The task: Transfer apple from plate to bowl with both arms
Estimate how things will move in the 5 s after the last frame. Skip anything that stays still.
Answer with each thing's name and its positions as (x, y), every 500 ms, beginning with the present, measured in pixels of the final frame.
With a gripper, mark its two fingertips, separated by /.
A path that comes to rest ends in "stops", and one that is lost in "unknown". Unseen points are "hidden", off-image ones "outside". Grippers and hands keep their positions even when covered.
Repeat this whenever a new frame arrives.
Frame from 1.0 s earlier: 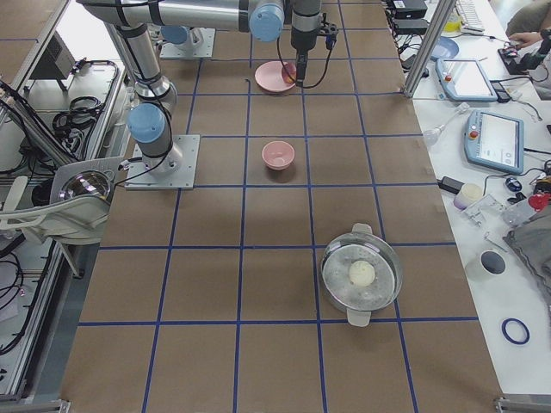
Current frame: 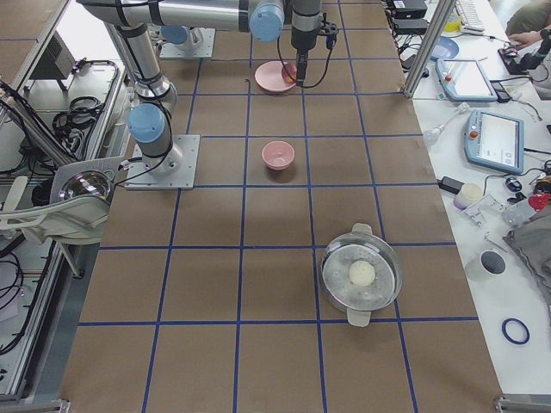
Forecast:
left gripper: (300, 87)/(300, 78) (299, 86)/(299, 77) (298, 85)/(298, 77) (298, 86)/(298, 78) (298, 96)/(298, 87) (297, 118)/(297, 109) (297, 141)/(297, 132) (291, 158)/(291, 148) (282, 171)/(282, 162) (279, 171)/(279, 164) (279, 164)/(279, 160)
right gripper: outside outside outside outside outside outside (298, 28)/(298, 22) (297, 44)/(296, 36) (294, 69)/(292, 61) (293, 76)/(291, 68) (293, 74)/(291, 67)

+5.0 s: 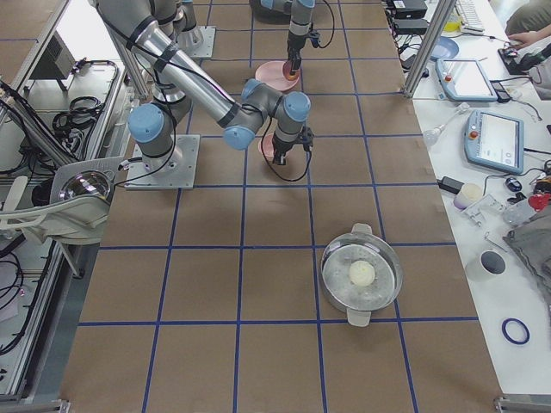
red apple: (290, 71) hidden hidden hidden hidden hidden hidden (280, 99) stops
pink bowl: (276, 148) (280, 122) (282, 104) stops
left gripper: (279, 164)/(279, 160) (282, 138)/(282, 133) (284, 119)/(284, 115) (284, 118)/(284, 113) (287, 120)/(287, 113) (293, 124)/(293, 116) (291, 123)/(291, 114) (289, 121)/(289, 112) (290, 109)/(290, 101) (293, 95)/(293, 86) (295, 81)/(295, 72)
right gripper: (293, 74)/(291, 67) (296, 60)/(295, 54) (297, 51)/(297, 45) (296, 51)/(295, 45) (294, 55)/(293, 49) (290, 65)/(289, 59) (286, 81)/(285, 74) (282, 97)/(281, 90) outside outside outside

